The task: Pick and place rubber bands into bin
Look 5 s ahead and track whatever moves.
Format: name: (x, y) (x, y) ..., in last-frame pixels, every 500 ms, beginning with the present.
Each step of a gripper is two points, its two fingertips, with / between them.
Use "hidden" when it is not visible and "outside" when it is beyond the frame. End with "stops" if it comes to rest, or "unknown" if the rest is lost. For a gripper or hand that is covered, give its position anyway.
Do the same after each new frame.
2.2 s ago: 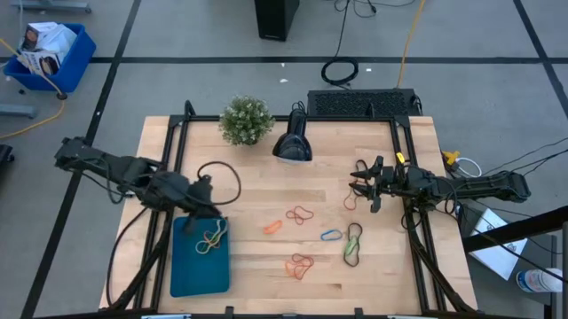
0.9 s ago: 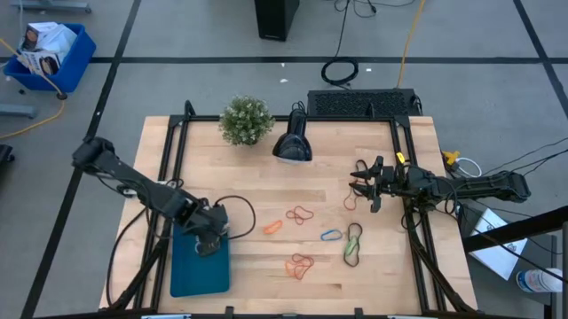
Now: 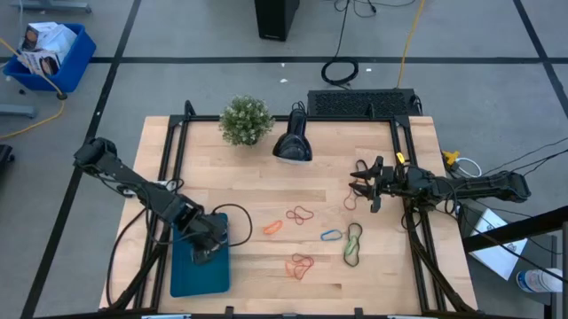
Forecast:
small orange rubber band: (272, 227) (272, 227) (272, 227) (272, 227) (272, 227) (272, 227) (272, 227) (272, 227) (269, 226) (253, 220) hidden
robot's left gripper: (207, 244)/(208, 249) (221, 242)/(222, 247) (260, 223)/(259, 228) (268, 226)/(267, 231) (266, 230)/(265, 235) (268, 227)/(267, 232) (269, 228)/(268, 233) (267, 228)/(266, 233) (266, 230)/(266, 231) (255, 222)/(255, 222) (222, 225)/(222, 226)

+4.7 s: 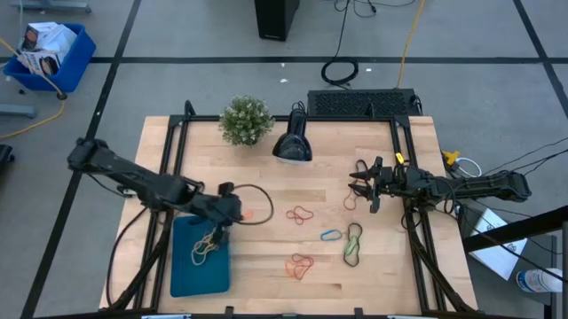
small orange rubber band: (244, 216) hidden hidden hidden hidden hidden (210, 234) stops
robot's left gripper: (243, 219)/(243, 220) (210, 229)/(210, 230) (210, 231)/(210, 231) (212, 228)/(213, 232) (214, 224)/(215, 229) (227, 220)/(228, 225) (268, 215)/(267, 221) (294, 212)/(293, 217) (294, 217)/(293, 221) (291, 214)/(291, 219) (289, 215)/(289, 220)

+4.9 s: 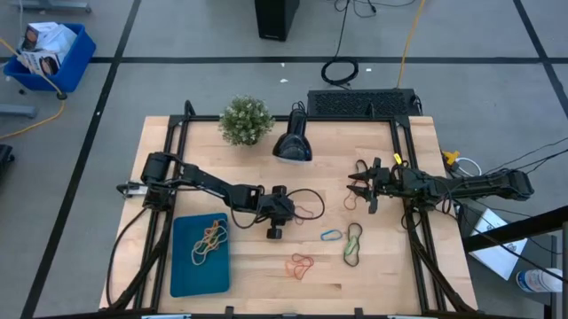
red rubber band: (300, 214) (300, 214) (295, 213) (269, 215) (230, 220) (224, 229) (218, 238) (215, 238) stops
robot's left gripper: (290, 215)/(289, 220) (290, 217)/(290, 218) (289, 217)/(289, 217) (263, 214)/(263, 214) (223, 224)/(223, 224) (203, 228)/(203, 228) (207, 231)/(207, 231) (214, 222)/(215, 225) (225, 224)/(226, 228) (269, 235)/(268, 239) (285, 248)/(283, 252)

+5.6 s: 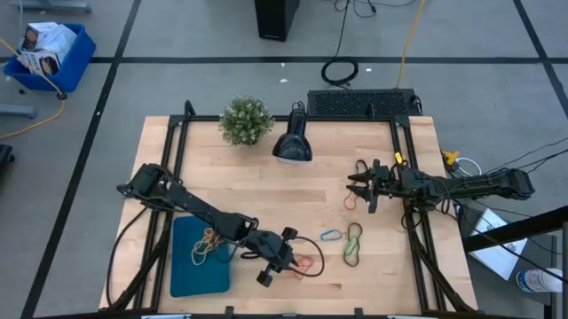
orange rubber band: (296, 269) (296, 269) (296, 269) (296, 269) (296, 269) (296, 269) (296, 269) (292, 267) (268, 255) (242, 242) hidden
robot's left gripper: (298, 267)/(296, 271) (304, 261)/(298, 275) (296, 260)/(291, 270) (295, 263)/(290, 273) (294, 267)/(290, 275) (292, 267)/(288, 276) (289, 271)/(287, 275) (287, 274)/(287, 274) (267, 256)/(267, 256) (216, 235)/(217, 236) (203, 235)/(203, 235)

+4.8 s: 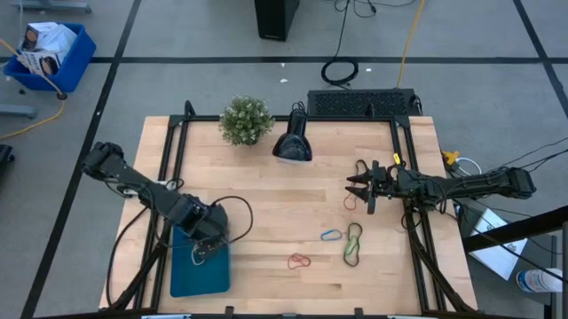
robot's left gripper: (205, 233)/(205, 234) (203, 240)/(203, 240) (199, 237)/(200, 240) (199, 237)/(201, 241) (220, 238)/(219, 242) (263, 259)/(261, 264) (266, 258)/(264, 264) (284, 255)/(283, 260) (295, 253)/(294, 258) stops

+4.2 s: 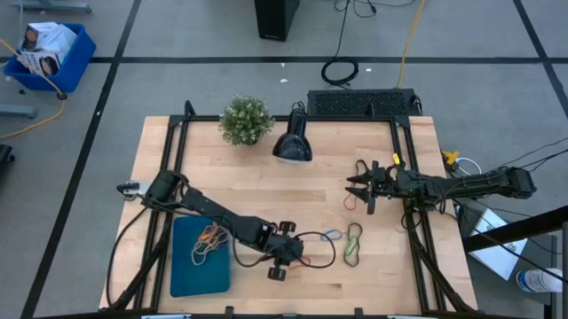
red rubber band: (299, 261) (299, 261) (299, 261) (288, 255) (262, 246) (239, 242) (221, 240) stops
robot's left gripper: (296, 253)/(295, 258) (295, 255)/(294, 259) (293, 256)/(292, 258) (282, 255)/(282, 255) (246, 239)/(246, 239) (204, 234)/(204, 234) (201, 235)/(201, 235) (205, 239)/(205, 239) (207, 232)/(208, 236) (210, 227)/(212, 231) (233, 218)/(233, 223)

